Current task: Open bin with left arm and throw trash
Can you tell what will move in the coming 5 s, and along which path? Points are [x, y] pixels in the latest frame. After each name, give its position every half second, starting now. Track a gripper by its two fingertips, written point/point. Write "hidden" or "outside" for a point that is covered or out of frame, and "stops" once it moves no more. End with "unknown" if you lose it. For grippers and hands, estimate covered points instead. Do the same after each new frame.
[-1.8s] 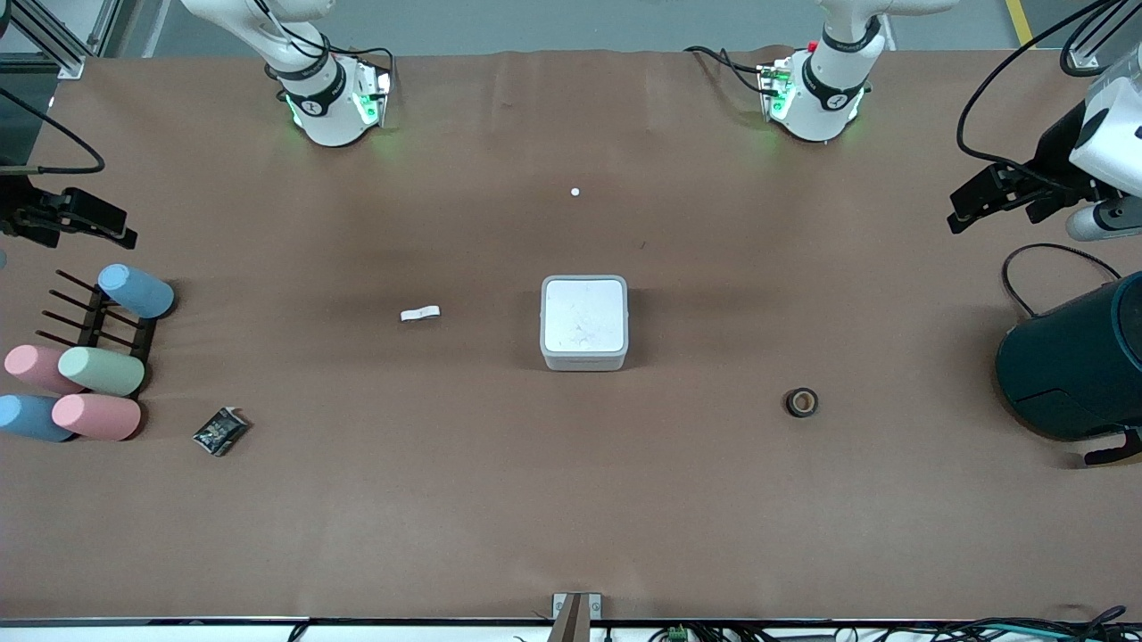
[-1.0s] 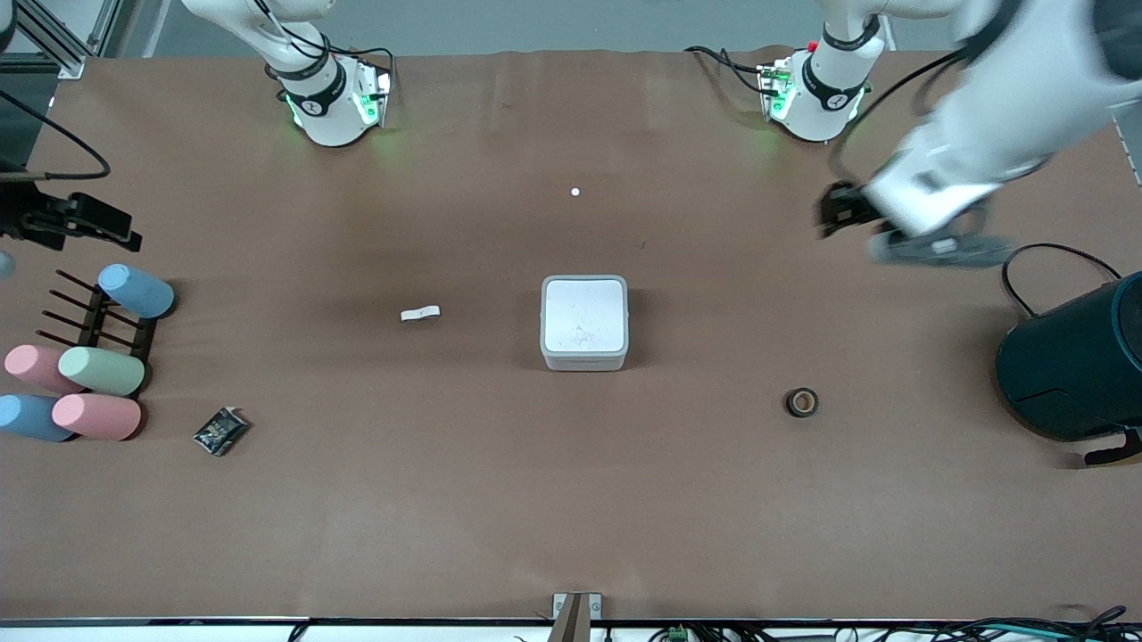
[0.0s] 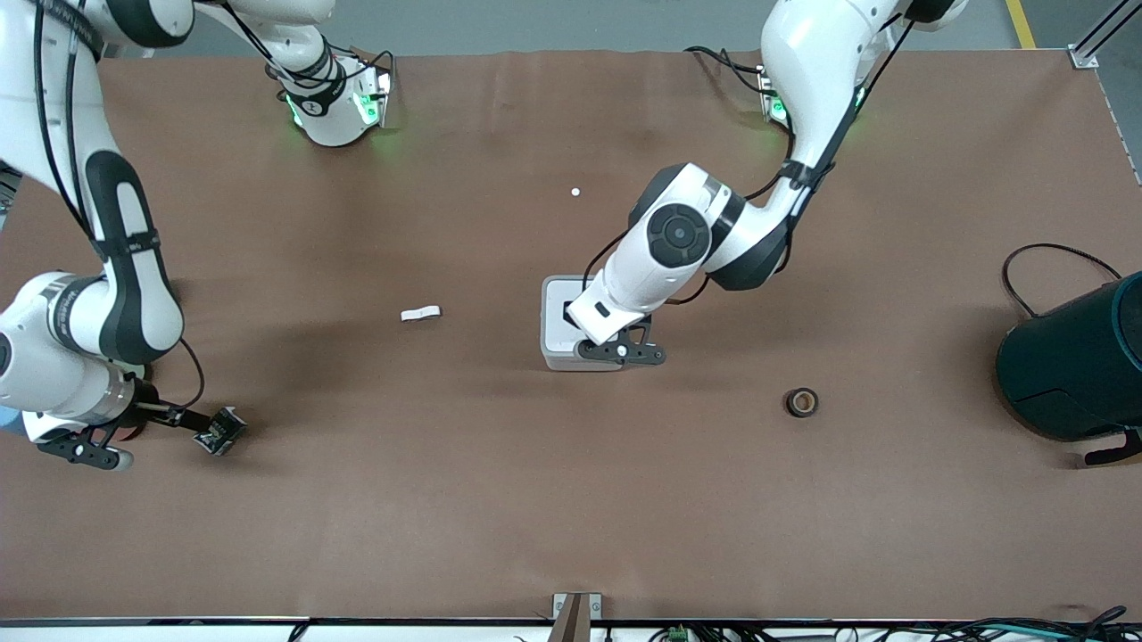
small black packet: [221, 430] [221, 430] [221, 430] [222, 429] [225, 420] [318, 394] [474, 355] [557, 330] [579, 318] [578, 322] [572, 325]
robot's left gripper: [588, 331]/[588, 331] [589, 334]/[589, 334] [687, 362]/[688, 362] [798, 405]/[825, 414] [784, 400]/[830, 417] [785, 400]/[816, 411] [780, 400]/[806, 409] [727, 384]/[753, 388] [668, 360]/[694, 360] [646, 348]/[672, 347] [630, 343]/[656, 342]
robot's right gripper: [159, 413]/[204, 426] [172, 415]/[209, 435] [193, 419]/[229, 439] [209, 424]/[234, 436] [218, 422]/[230, 429] [293, 388]/[306, 399] [484, 354]/[498, 362] [542, 341]/[558, 345] [561, 323]/[577, 326] [553, 318]/[581, 322] [529, 310]/[579, 322]

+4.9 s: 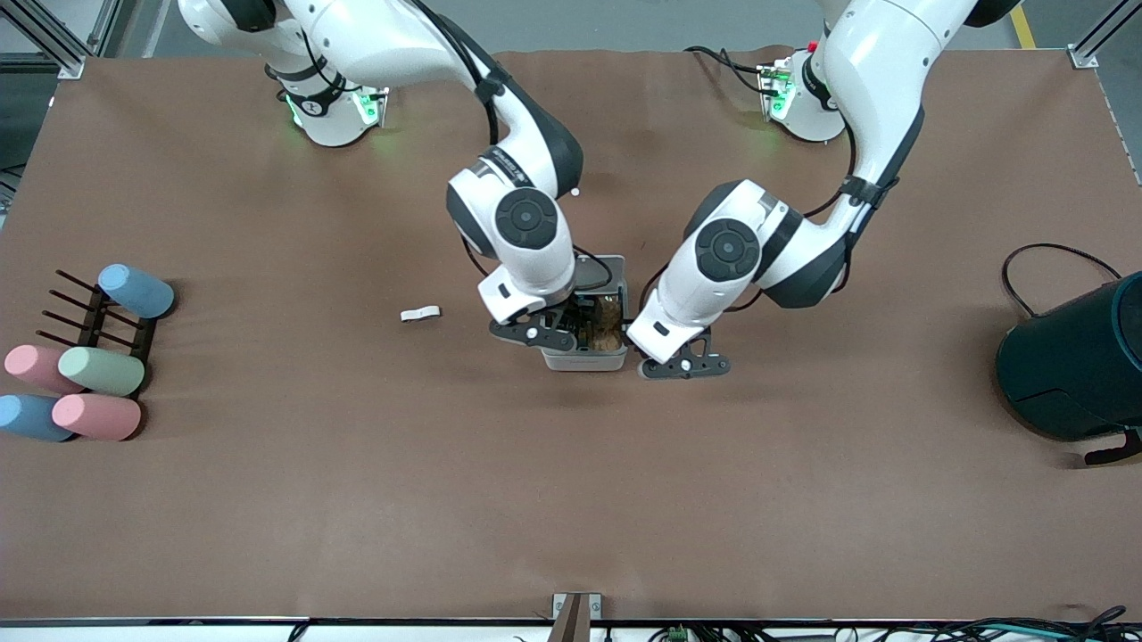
white paper strip: [419, 314] [419, 314] [419, 314] [419, 314] [421, 315] [423, 316] [423, 318] [437, 333] [502, 337] [556, 331] [576, 326]
robot's left gripper: [636, 346]/[663, 345] [602, 324]/[628, 322] [607, 327]/[631, 326] [605, 327]/[630, 325] [594, 325]/[642, 323] [621, 324]/[675, 318] [719, 326]/[781, 317] [894, 300]/[964, 299] [980, 226]/[1059, 224] [986, 230]/[1066, 228] [982, 236]/[1062, 234]
robot's right gripper: [534, 311]/[584, 322] [447, 327]/[499, 344] [366, 344]/[407, 368] [389, 305]/[421, 335] [411, 306]/[433, 332] [421, 306]/[435, 323] [426, 312]/[431, 319] [438, 330]/[439, 332] [505, 337]/[507, 339] [571, 334]/[573, 336] [577, 326]/[580, 329]

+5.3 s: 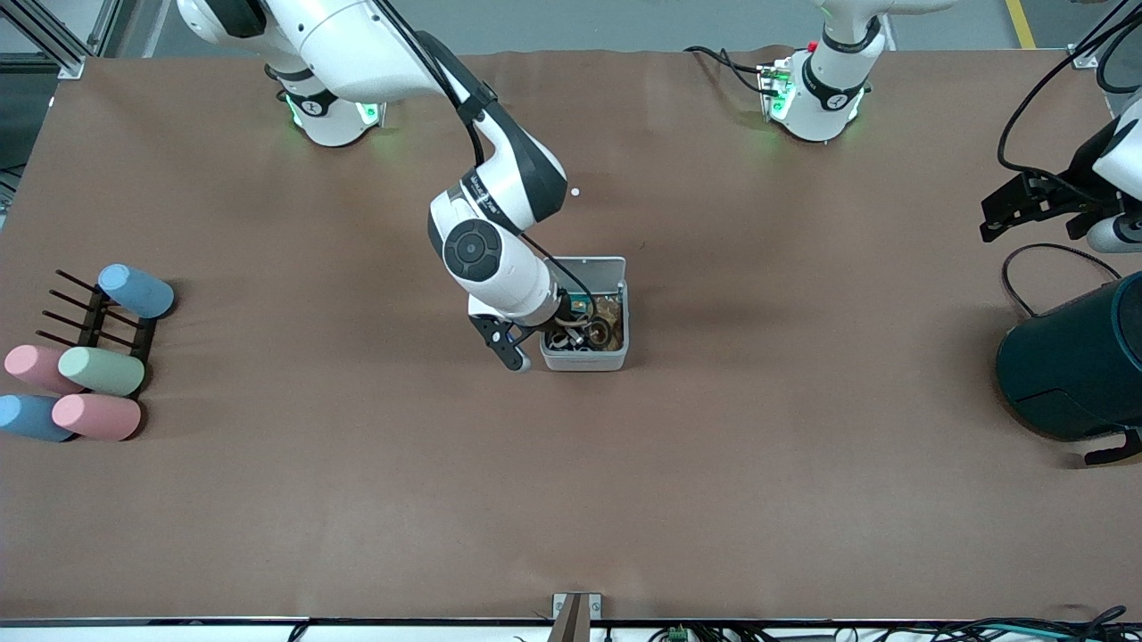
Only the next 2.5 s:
robot's left gripper: [986, 236]/[1065, 233] [998, 239]/[1077, 234] [1011, 243]/[1088, 237] stops
robot's right gripper: [574, 326]/[580, 332] [566, 317]/[588, 342] [567, 312]/[589, 338] [462, 295]/[487, 326] [228, 241]/[266, 263] [68, 218]/[132, 219]

